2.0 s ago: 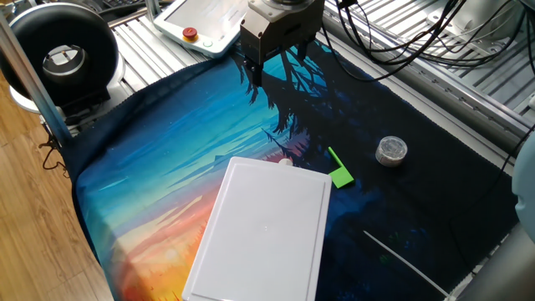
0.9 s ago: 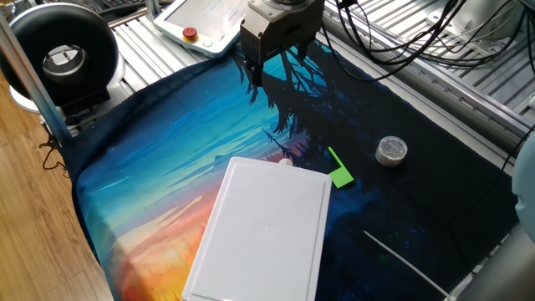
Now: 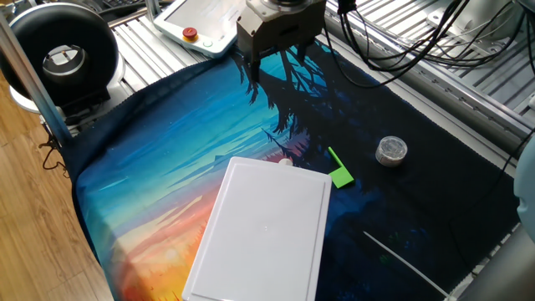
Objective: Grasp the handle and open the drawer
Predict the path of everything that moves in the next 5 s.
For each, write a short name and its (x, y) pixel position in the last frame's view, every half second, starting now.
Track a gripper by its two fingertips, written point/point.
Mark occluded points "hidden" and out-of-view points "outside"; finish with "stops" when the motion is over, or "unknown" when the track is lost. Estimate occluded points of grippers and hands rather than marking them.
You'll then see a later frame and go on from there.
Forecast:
gripper: (278, 70)/(281, 69) (278, 70)/(281, 69) (278, 71)/(280, 70) (278, 73)/(280, 71) (277, 77)/(279, 75) (281, 86)/(283, 84) (282, 98)/(284, 96) (286, 107)/(288, 104) (288, 112)/(290, 110) (290, 108)/(293, 107) (285, 105)/(288, 105)

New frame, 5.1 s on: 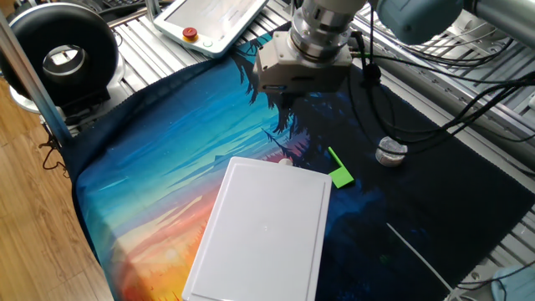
gripper: (285, 105)/(288, 105) (280, 113)/(303, 114) (274, 116)/(308, 116) (283, 117)/(317, 118) (297, 123)/(331, 120) (300, 123)/(333, 117) (303, 126)/(326, 124) (304, 133)/(328, 134) (290, 147)/(313, 147) (279, 149)/(304, 150) (276, 152)/(301, 153)

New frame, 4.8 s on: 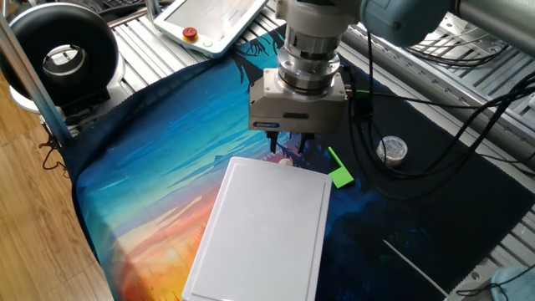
gripper: (278, 150)/(302, 151) (274, 155)/(298, 157) (279, 161)/(292, 161) (282, 165)/(294, 165) (285, 164)/(297, 165) (271, 163)/(306, 163) (267, 165)/(304, 165) (273, 167)/(297, 168) (283, 168)/(290, 169) (287, 169)/(291, 169) (289, 166)/(293, 166)

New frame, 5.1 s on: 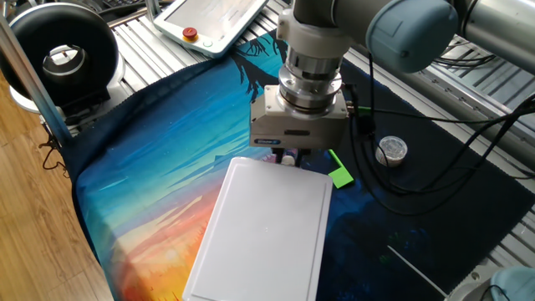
white plastic drawer with knob: (268, 224) (270, 217) (272, 211) (274, 204) (277, 195) (280, 187) (282, 182) (283, 181) (283, 181) (282, 184) (281, 185)
gripper: (289, 165)/(293, 166) (290, 160)/(294, 160) (293, 153)/(297, 153) (295, 146)/(299, 145) (297, 137)/(300, 137) (300, 129)/(303, 128) (303, 123)/(306, 122) (305, 122)/(308, 120) (300, 123)/(310, 119) (288, 127)/(315, 117) (291, 122)/(320, 110)

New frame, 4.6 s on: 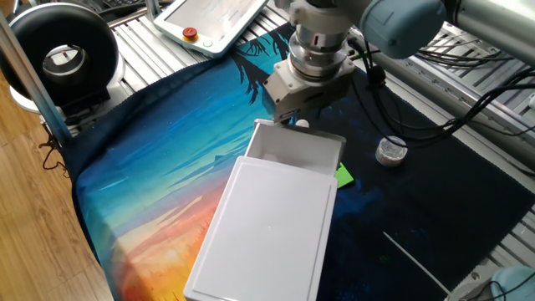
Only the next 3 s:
gripper: (287, 128)/(317, 116) (293, 119)/(322, 107) (296, 114)/(324, 100) (297, 110)/(326, 96) (300, 108)/(330, 94) (310, 103)/(330, 93) (311, 103)/(328, 95)

